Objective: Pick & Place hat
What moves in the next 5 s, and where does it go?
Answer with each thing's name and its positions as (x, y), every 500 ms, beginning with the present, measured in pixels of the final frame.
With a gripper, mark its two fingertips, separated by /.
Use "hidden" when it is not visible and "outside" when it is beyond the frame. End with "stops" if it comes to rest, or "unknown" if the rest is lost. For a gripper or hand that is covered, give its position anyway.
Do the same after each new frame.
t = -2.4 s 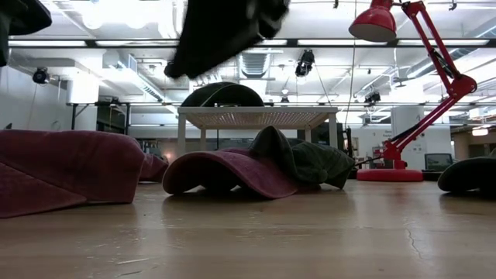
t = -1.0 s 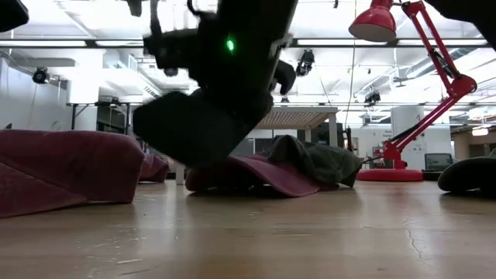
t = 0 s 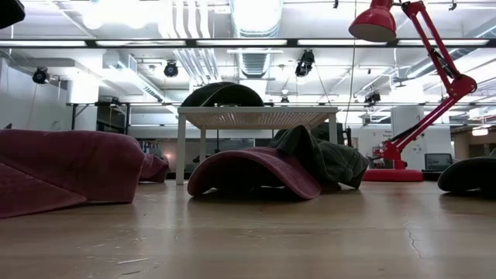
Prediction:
maroon baseball cap: (257, 172) (257, 172) (257, 172) (257, 172) (257, 173) (257, 172) (239, 157) (201, 116) (204, 41) (187, 5) hidden
crumpled dark green cap: (316, 160) (316, 160) (316, 160) (316, 160) (317, 160) (317, 160) (312, 157) (304, 153) (295, 166) (291, 174) (291, 174)
robot's right gripper: outside outside/(210, 3) (217, 108)/(235, 99) (239, 153)/(251, 136) (231, 174)/(242, 152) (228, 160)/(238, 141) (223, 142)/(224, 141) outside outside outside outside

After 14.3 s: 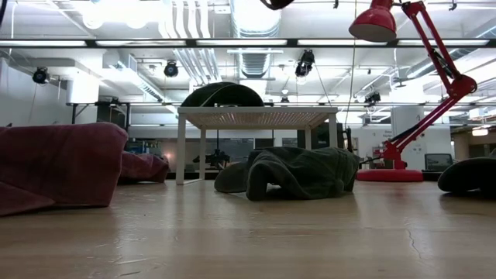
maroon baseball cap: (276, 1) (274, 1) (272, 1) (270, 2) hidden hidden (174, 2) hidden hidden hidden hidden

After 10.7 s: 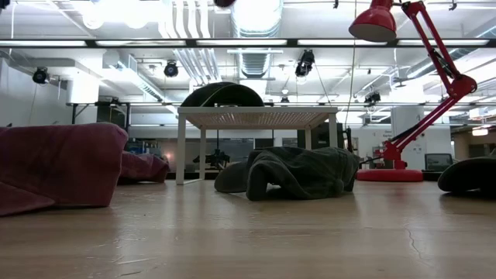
maroon baseball cap: (224, 1) (263, 18) (301, 36) (302, 54) (301, 64) (297, 71) (292, 76) (291, 80) (289, 84) (287, 87) (286, 87)
robot's right gripper: outside outside outside (292, 12)/(291, 13) (289, 34)/(289, 34) (288, 50)/(288, 50) (286, 55)/(285, 56) (283, 71)/(283, 72) (282, 74)/(282, 74) stops

